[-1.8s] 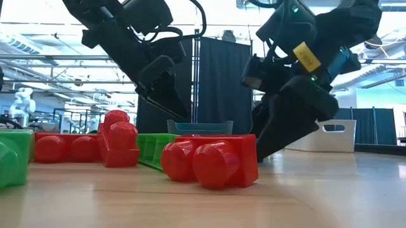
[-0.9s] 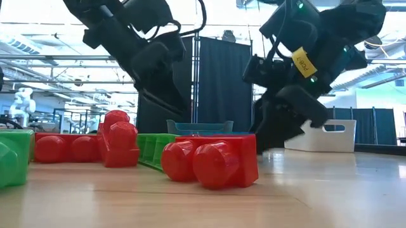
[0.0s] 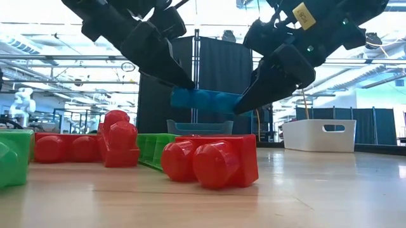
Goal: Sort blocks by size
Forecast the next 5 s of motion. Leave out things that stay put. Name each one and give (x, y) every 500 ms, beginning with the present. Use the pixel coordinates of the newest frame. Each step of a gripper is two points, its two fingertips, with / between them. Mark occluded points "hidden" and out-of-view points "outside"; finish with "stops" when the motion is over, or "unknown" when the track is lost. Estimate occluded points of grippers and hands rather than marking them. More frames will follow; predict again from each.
long blue block: (211, 101) (209, 97) (207, 94) (206, 92) (202, 93) (193, 95) hidden hidden hidden hidden hidden
robot's left gripper: (197, 93)/(193, 88) (200, 91)/(194, 81) (198, 94)/(192, 86) (197, 93)/(193, 89) (192, 90)/(194, 88) (187, 94)/(190, 94) (192, 116)/(196, 117) (195, 113)/(199, 115) (180, 115)/(185, 116) (184, 113)/(185, 111) (193, 110)/(193, 105)
robot's right gripper: (233, 111)/(232, 110) (229, 106)/(229, 108) (225, 101)/(226, 104) (224, 98)/(225, 102) (236, 99)/(243, 103) (239, 92)/(247, 95) (239, 94)/(248, 96) (236, 101)/(243, 103) (216, 120)/(216, 118) (211, 145)/(210, 143) (208, 150)/(206, 149)

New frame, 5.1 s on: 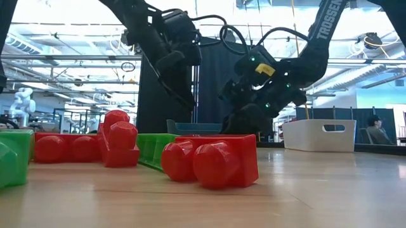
long green block: hidden hidden hidden hidden hidden hidden hidden (202, 109) (199, 108) (195, 117) (195, 130)
robot's left gripper: (192, 110)/(193, 106) (188, 104)/(188, 98) (181, 107)/(178, 99) (191, 108)/(176, 109) (202, 139)/(184, 149) (196, 151)/(183, 157) (195, 147)/(190, 149) (198, 105)/(197, 106) (192, 108)/(193, 109) (188, 118)/(191, 119) (185, 115)/(188, 116)
robot's right gripper: (208, 151)/(206, 150) (207, 145)/(206, 144) (215, 118)/(214, 119) (212, 113)/(215, 122) (212, 112)/(217, 122) (213, 114)/(218, 123) (213, 114)/(218, 123) (217, 120)/(221, 127) stops

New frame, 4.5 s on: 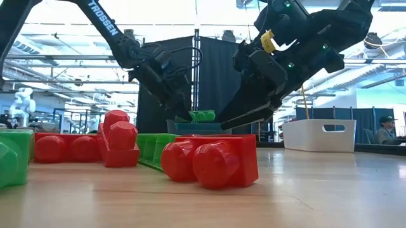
long green block: (195, 117) (195, 130) stops
long green block: hidden hidden hidden hidden hidden hidden hidden (124, 136) (148, 115) (187, 89) (199, 111)
robot's left gripper: (188, 118)/(191, 119) (185, 115)/(188, 116) (166, 103)/(163, 100) (122, 116)/(109, 108) (109, 138)/(91, 133) (103, 150)/(85, 147) (114, 147)/(102, 145) (121, 148)/(111, 147) (154, 120)/(149, 120) (190, 87)/(191, 87) (202, 111)/(203, 112)
robot's right gripper: (217, 120)/(221, 127) (217, 120)/(221, 127) (217, 119)/(220, 125) (217, 117)/(220, 125) (216, 115)/(219, 123) (216, 116)/(219, 123) (216, 116)/(219, 123) (216, 116)/(219, 123) (216, 116)/(219, 124) (217, 117)/(220, 124) (224, 125)/(226, 131)

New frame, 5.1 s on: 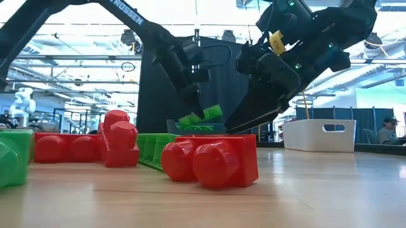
long green block: (200, 117) (195, 124) hidden hidden hidden hidden hidden hidden hidden hidden hidden
red two-stud block: (118, 140) (118, 140) (118, 140) (118, 140) (118, 140) (118, 140) (118, 140) (118, 140) (117, 140) (112, 140) (106, 143)
robot's left gripper: (202, 116)/(203, 117) (195, 123)/(196, 125) (193, 115)/(194, 119) (188, 86)/(187, 85) (183, 98)/(174, 95) (189, 95)/(170, 89) (187, 107)/(161, 102) (178, 146)/(145, 141) (184, 124)/(155, 119) (174, 135)/(141, 131) (170, 163)/(138, 164)
robot's right gripper: (224, 126)/(226, 132) (225, 127)/(227, 132) (225, 127)/(227, 132) (227, 128)/(228, 133) (227, 125)/(227, 131) (226, 124)/(228, 131) (228, 122)/(231, 130) (232, 123)/(235, 130) (233, 124)/(236, 131) stops

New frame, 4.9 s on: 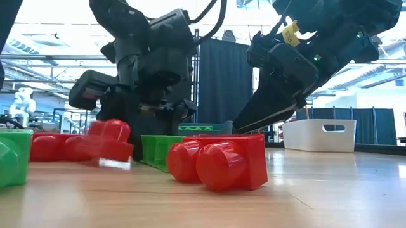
long green block: (170, 153) (172, 149) (190, 137) (210, 106) (197, 108) (197, 125) (197, 127) stops
robot's left gripper: (169, 163)/(137, 163) (173, 161)/(154, 162) (183, 145)/(174, 144) (203, 112)/(200, 111) (190, 111)/(190, 112) (189, 128)/(188, 130) (186, 109)/(185, 111) (169, 90)/(166, 87) (164, 95)/(162, 89) (148, 117)/(142, 114) (132, 126)/(123, 128)
robot's right gripper: (233, 126)/(236, 131) (233, 127)/(236, 132) (234, 128)/(237, 132) (244, 142)/(246, 142) (249, 150)/(251, 149) (247, 150)/(249, 148) (247, 150)/(250, 148) (246, 149)/(249, 148) (247, 148)/(249, 147) (243, 142)/(244, 145) (225, 105)/(225, 117)

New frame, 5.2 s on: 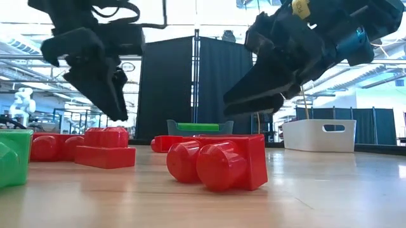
red two-stud block: (105, 148) (105, 148) (105, 148) (100, 148) (96, 148) (96, 148) (106, 149) stops
long red block: (51, 147) (51, 147) (51, 147) (51, 147) (52, 147) (52, 146) (70, 146) (109, 142) (147, 129) (150, 148) (150, 148)
robot's left gripper: (127, 121)/(119, 120) (117, 113)/(107, 109) (92, 103)/(72, 95) (63, 108)/(38, 100) (58, 120)/(39, 118) (50, 143)/(34, 145) (56, 150)/(39, 153) (109, 137)/(103, 138) (157, 103)/(156, 102) (167, 99)/(166, 91) (150, 136)/(147, 130)
robot's right gripper: (223, 100)/(223, 113) (179, 96)/(182, 110) (114, 119)/(127, 123) (81, 97)/(99, 103) (81, 105)/(98, 110) (95, 131)/(111, 133) (129, 128)/(138, 127) (187, 149)/(187, 142) (207, 157)/(209, 145) (261, 134)/(262, 132) (271, 125)/(269, 133)

